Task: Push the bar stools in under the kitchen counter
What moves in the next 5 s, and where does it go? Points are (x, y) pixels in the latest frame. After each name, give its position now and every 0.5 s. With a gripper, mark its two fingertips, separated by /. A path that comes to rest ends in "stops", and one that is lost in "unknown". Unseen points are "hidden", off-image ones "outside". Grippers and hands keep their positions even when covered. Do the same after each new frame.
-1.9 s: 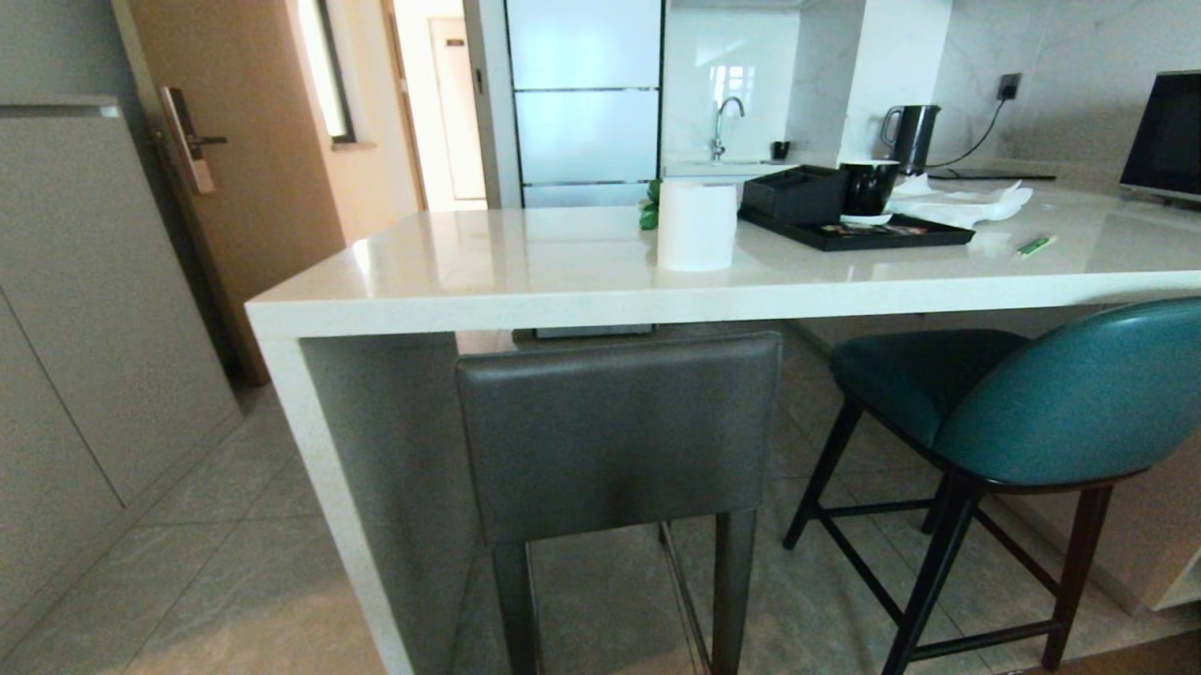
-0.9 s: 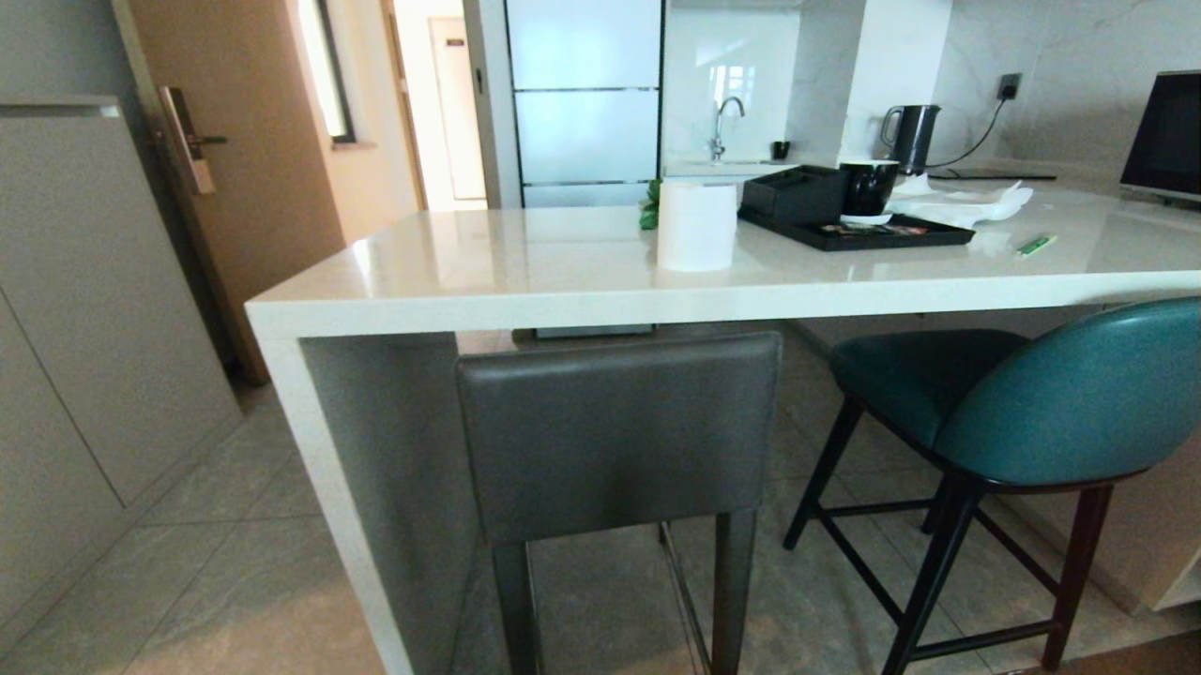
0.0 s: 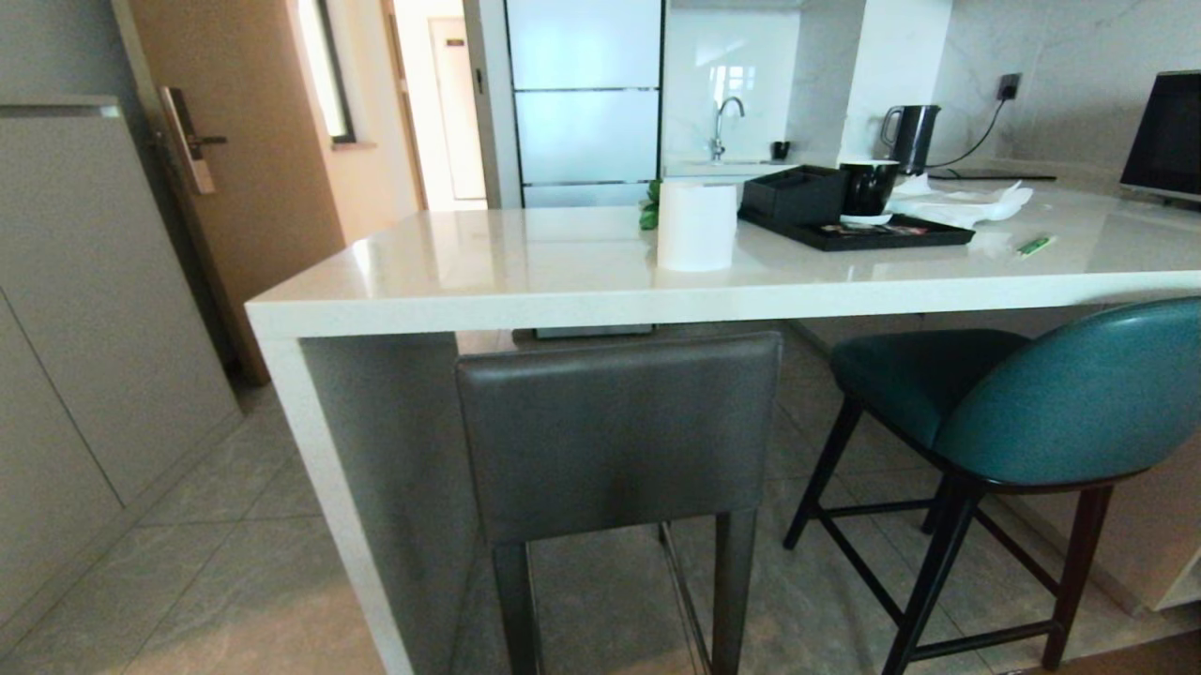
robot's left gripper: outside outside outside outside outside outside outside outside outside (40, 486)/(44, 486) (284, 408)/(287, 408)
robot's right gripper: outside outside outside outside outside outside outside outside outside outside (1086, 445)/(1090, 445)

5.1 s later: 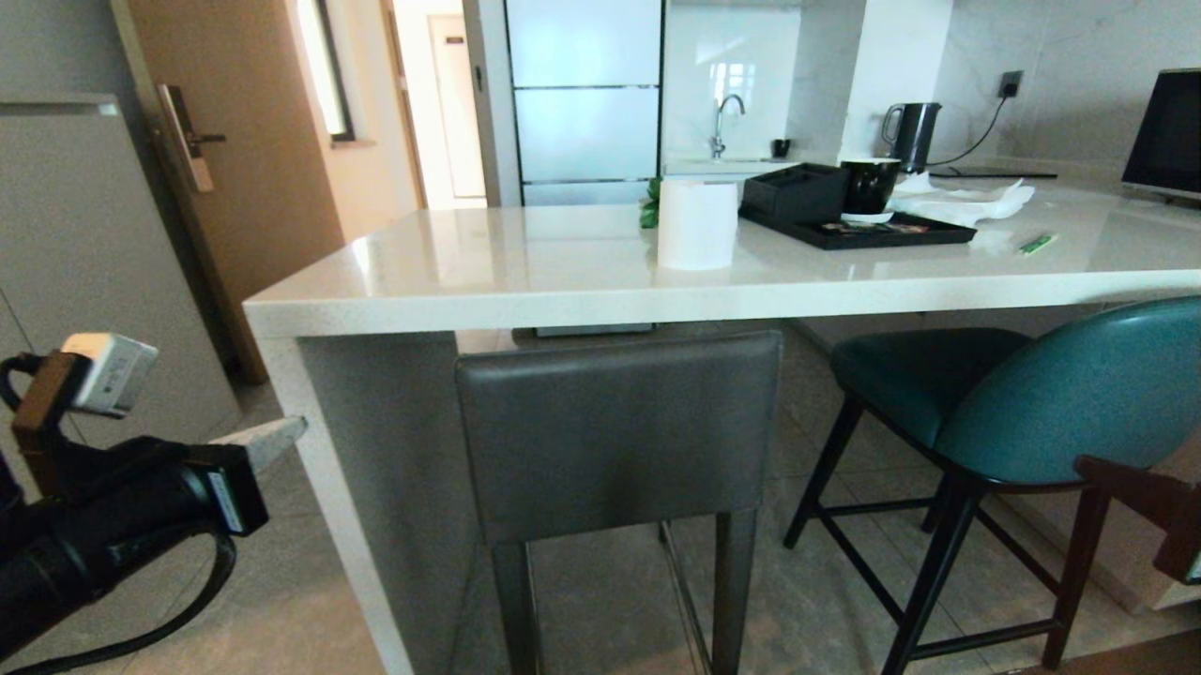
grey leather bar stool: (619, 469) (619, 469) (619, 469) (619, 469) (625, 504) stops
robot's left gripper: (304, 410)/(307, 410) (388, 403)/(391, 403) (386, 416)/(432, 424) (394, 436)/(467, 444) (389, 433)/(470, 442) (376, 458)/(461, 470) (352, 452)/(413, 475) (396, 439)/(448, 468) (419, 446)/(468, 473) (428, 454)/(473, 483) (429, 454)/(471, 483)
robot's right gripper: (1069, 448)/(1072, 448) (999, 445)/(1001, 445) (1018, 460)/(1021, 460) (1041, 472)/(1043, 472) (1041, 481)/(1044, 481) (1023, 493)/(1025, 493) (979, 490)/(980, 489) (950, 494)/(950, 492) (922, 468)/(922, 467) (839, 475)/(839, 474) (792, 461)/(792, 460)

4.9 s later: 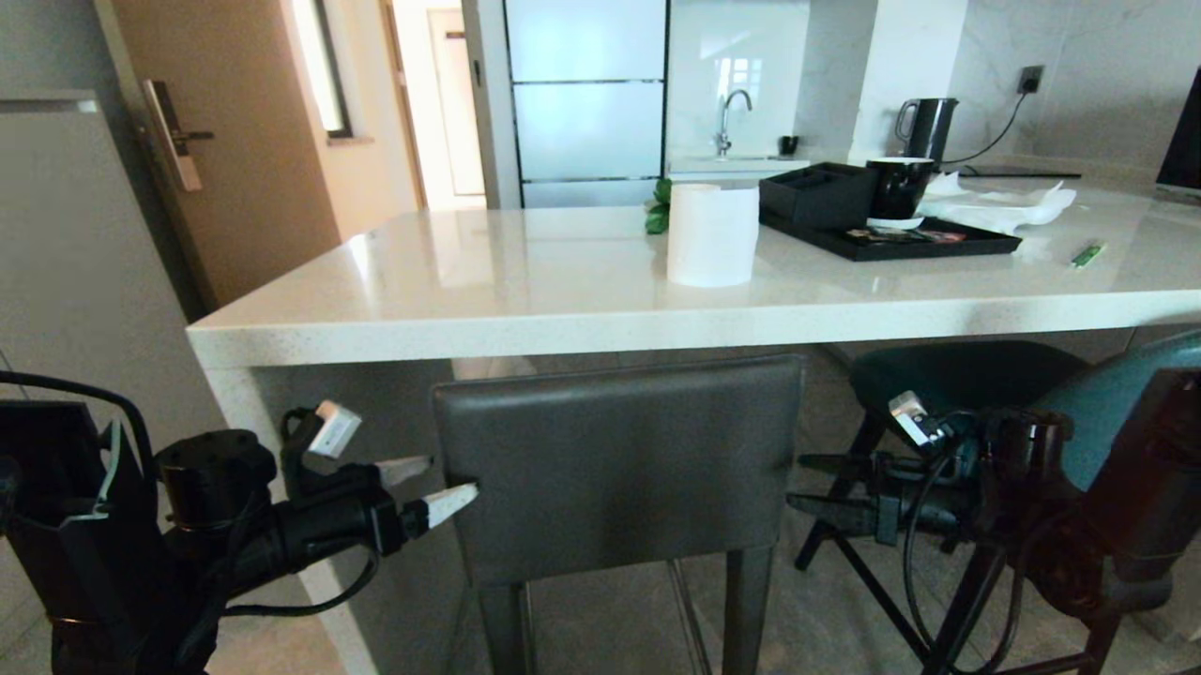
grey leather bar stool: (621, 502) (621, 502) (612, 505) (600, 510) stops
robot's left gripper: (431, 450)/(475, 478) (429, 457)/(464, 492) (445, 444)/(476, 481) (460, 458)/(475, 508) (459, 471)/(473, 525) (455, 472)/(477, 521) (457, 472)/(479, 521) (459, 472)/(481, 522) (459, 474)/(481, 523) (459, 476)/(481, 525) (465, 482)/(487, 536)
robot's right gripper: (795, 470)/(796, 469) (784, 450)/(785, 448) (766, 440)/(766, 439) (753, 466)/(752, 464) stops

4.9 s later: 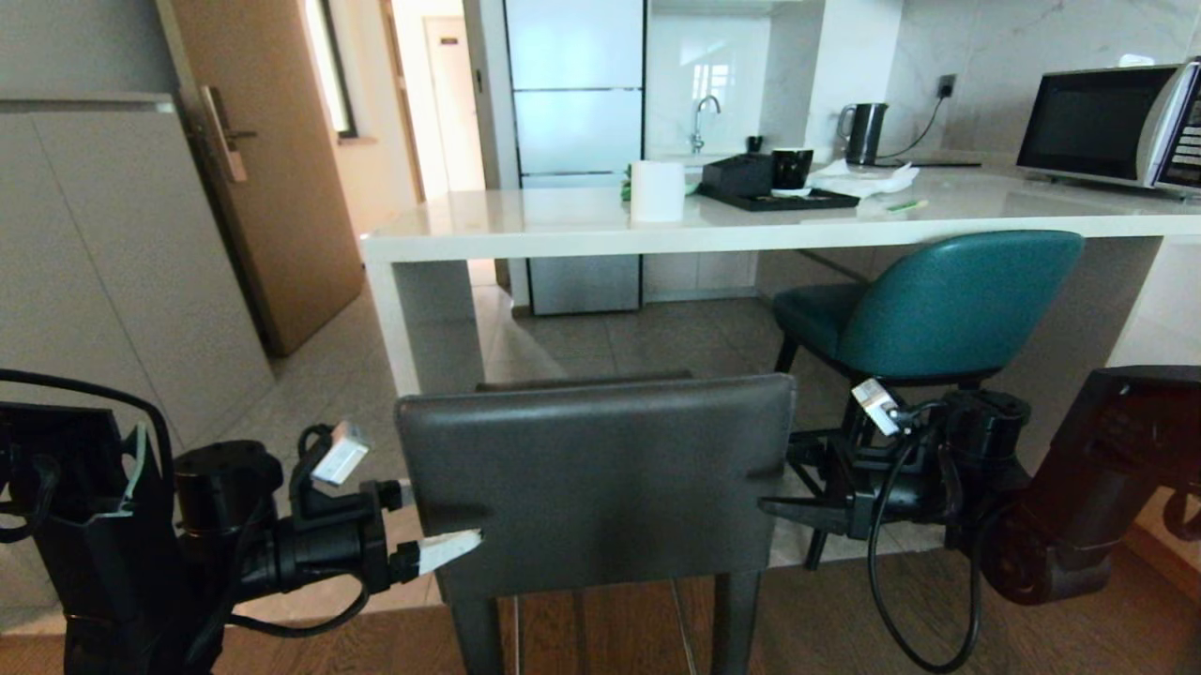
robot's left gripper: (463, 478)/(484, 531) (465, 481)/(486, 535) (460, 498)/(482, 553) (457, 509)/(477, 569) (453, 514)/(474, 574) (393, 512)/(421, 562) (274, 516)/(312, 553) (125, 450)/(179, 487) outside outside outside
robot's right gripper: (755, 467)/(754, 465) (755, 467)/(755, 465) (757, 484)/(757, 482) (758, 504)/(757, 502) (761, 502)/(761, 500) (805, 485)/(805, 483) (891, 523)/(891, 522) (1040, 519)/(1040, 516) outside outside outside

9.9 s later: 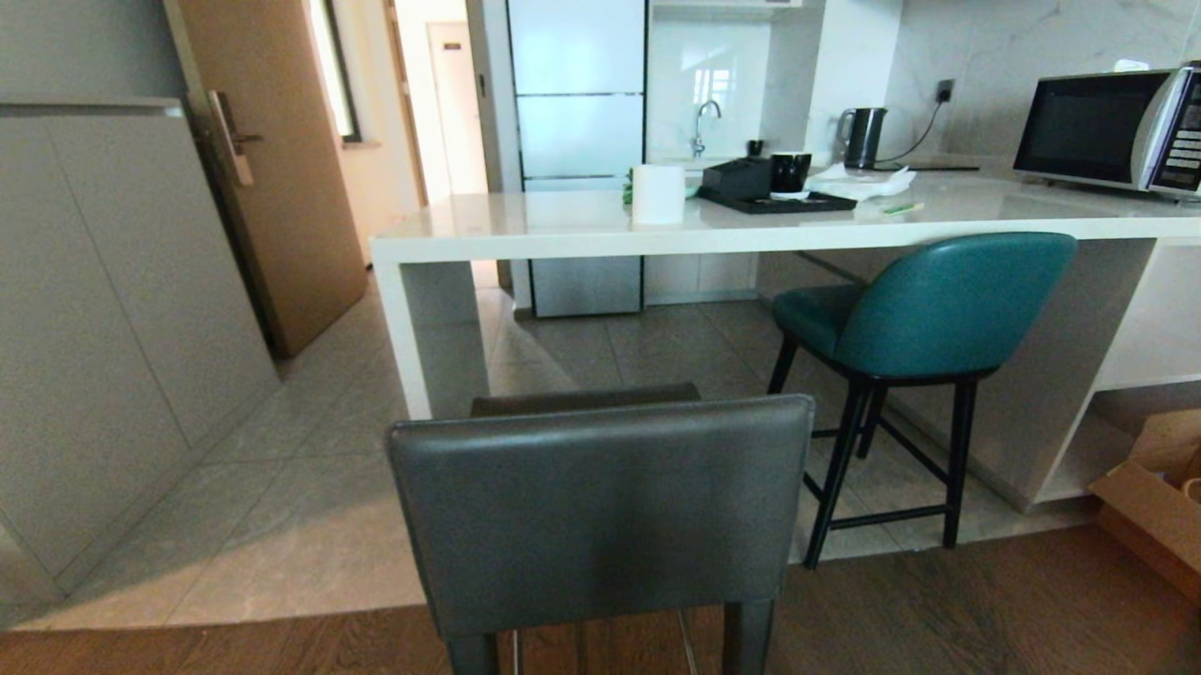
grey leather bar stool: (599, 531) (599, 531) (599, 531) (599, 531) (599, 531) (599, 531) (599, 531) (543, 529) (454, 527) (371, 524) (293, 522)

